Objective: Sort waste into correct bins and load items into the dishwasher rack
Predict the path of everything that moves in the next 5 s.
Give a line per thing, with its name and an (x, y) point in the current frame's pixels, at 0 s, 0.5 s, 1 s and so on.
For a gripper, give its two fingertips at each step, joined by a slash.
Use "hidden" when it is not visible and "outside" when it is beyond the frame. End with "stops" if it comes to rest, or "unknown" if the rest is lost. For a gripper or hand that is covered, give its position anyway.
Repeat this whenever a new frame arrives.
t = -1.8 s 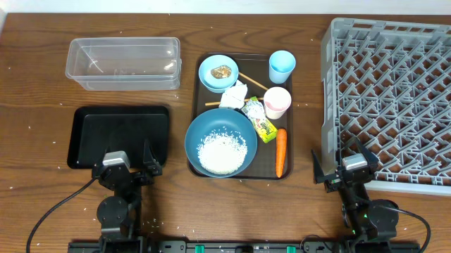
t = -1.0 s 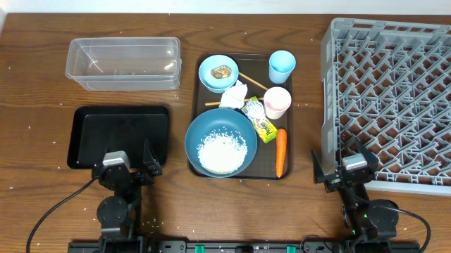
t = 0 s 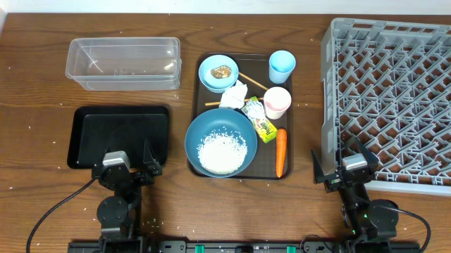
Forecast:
pink cup: (277, 103) (277, 103) (277, 103) (277, 103) (277, 103) (277, 103) (277, 103) (278, 103) (276, 105) (264, 78) (257, 66)
left gripper: (106, 146)/(147, 140) (108, 146)/(150, 139) (152, 106)/(176, 112) (195, 65)/(202, 84) (223, 56)/(222, 79) (239, 68)/(236, 88) (256, 79)/(251, 97) (274, 91)/(267, 105) (272, 99)/(268, 107) (255, 74)/(253, 79) (249, 61)/(247, 66)
right gripper: (312, 150)/(354, 138) (316, 145)/(364, 131) (312, 112)/(347, 114) (308, 79)/(331, 98) (310, 66)/(326, 91) (315, 66)/(329, 91) (320, 67)/(332, 90) (321, 67)/(333, 91) (322, 69)/(333, 92) (315, 64)/(328, 86) (297, 57)/(301, 78)

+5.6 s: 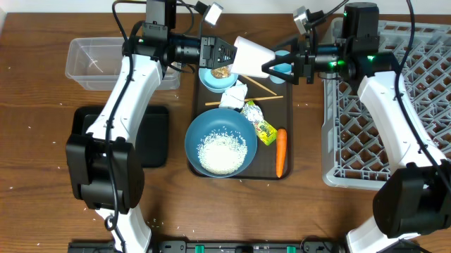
pink cup: (252, 58) (249, 58) (248, 57) (278, 44) (330, 51) (369, 76) (365, 114) (366, 128) (359, 136) (357, 139) (354, 141)
left gripper: (245, 53)/(245, 58) (244, 53)/(244, 57) (243, 51)/(243, 58) (249, 53)/(249, 57) (240, 58)/(240, 63) (233, 63)/(233, 68) (232, 65)/(231, 70) (232, 65)/(231, 70) (230, 67)/(230, 72) (248, 64)/(246, 73) (266, 60)/(262, 75)
right gripper: (273, 47)/(262, 68) (262, 51)/(249, 73) (261, 52)/(249, 73) (289, 39)/(277, 56) (334, 44)/(324, 59) (366, 68)/(357, 81) (361, 100)/(352, 115) (362, 114)/(353, 128) (354, 119)/(346, 135) (351, 104)/(343, 122) (347, 88)/(339, 109)

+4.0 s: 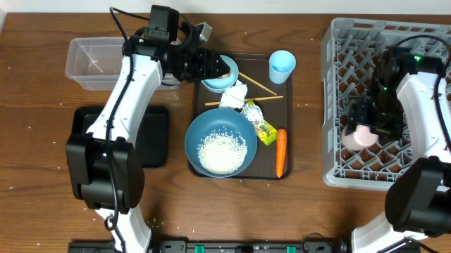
pink cup: (359, 136) (357, 139) (354, 141) stops
light blue cup: (281, 66) (281, 66) (281, 66) (280, 65) (276, 60) (271, 54) (258, 47) (259, 51) (260, 54) (259, 54) (282, 53)
left gripper: (230, 67)/(230, 72) (248, 64)/(246, 73) (266, 60)/(262, 75) (279, 57)/(274, 74) (272, 53)/(269, 66) (265, 49)/(263, 58) (250, 44)/(249, 50) (252, 47)/(252, 52) (252, 50)/(251, 55) stops
right gripper: (354, 119)/(346, 135) (351, 104)/(343, 122) (347, 88)/(339, 109) (342, 75)/(335, 97) (332, 69)/(323, 88) (322, 64)/(312, 78) (308, 58)/(297, 67) (283, 45)/(274, 69) (277, 44)/(266, 69) (274, 45)/(262, 69) (294, 44)/(283, 66)

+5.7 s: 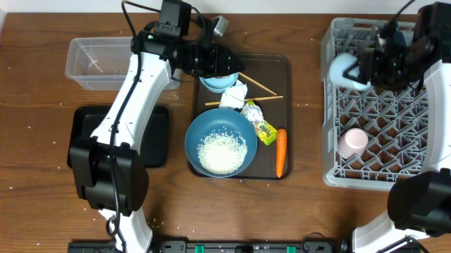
light blue cup: (350, 72) (355, 88) (359, 105) (359, 117) (357, 121) stops
carrot: (281, 152) (281, 152) (281, 152) (281, 152) (281, 152) (281, 152) (280, 151) (276, 150) (273, 149) (229, 143) (147, 133)
left gripper: (245, 64)/(243, 69) (240, 65)/(238, 70) (235, 66)/(233, 71) (233, 66)/(231, 72) (232, 66)/(230, 72) (244, 82)/(238, 92) (261, 103)/(251, 114) (272, 117)/(261, 121) (283, 132)/(271, 128) (240, 131)/(227, 128) (149, 118)/(137, 122)
right gripper: (354, 60)/(344, 74) (356, 75)/(347, 89) (358, 90)/(350, 104) (357, 89)/(349, 107) (351, 79)/(345, 102) (333, 69)/(326, 92) (323, 62)/(316, 84) (329, 61)/(323, 84) (336, 61)/(330, 83) stops

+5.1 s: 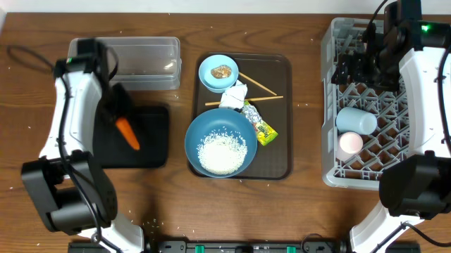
carrot: (125, 130) (129, 135) (132, 140) (135, 144) stops
yellow-green foil wrapper: (259, 123) (259, 123) (259, 123) (259, 123) (259, 123) (260, 126) (253, 113) (209, 76) (162, 53) hidden (153, 67)
left gripper: (125, 115)/(113, 120) (169, 109)/(159, 117) (213, 103)/(204, 115) (251, 101)/(242, 115) (265, 113)/(255, 128) (268, 122)/(261, 132) (261, 109)/(255, 114) (217, 67)/(211, 72) (173, 47)/(169, 56) (186, 49)/(183, 70) (245, 86)/(238, 104)

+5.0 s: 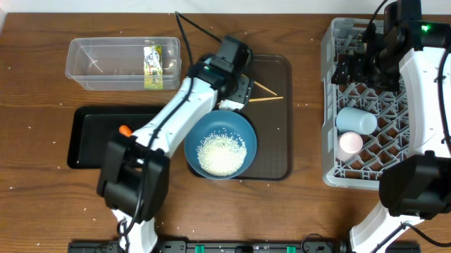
crumpled white napkin: (233, 97) hidden hidden hidden hidden hidden (163, 70) stops
wooden chopstick: (246, 77) (246, 76) (246, 72) (249, 63) stops
left gripper: (245, 86)/(238, 104) (240, 88)/(236, 105) (238, 93)/(236, 102) (236, 90)/(234, 96) (221, 67)/(219, 74) (193, 59)/(191, 71) (165, 51)/(163, 67) (234, 67)/(228, 80) (240, 80)/(231, 85) (239, 84)/(234, 86) (237, 84)/(233, 86)

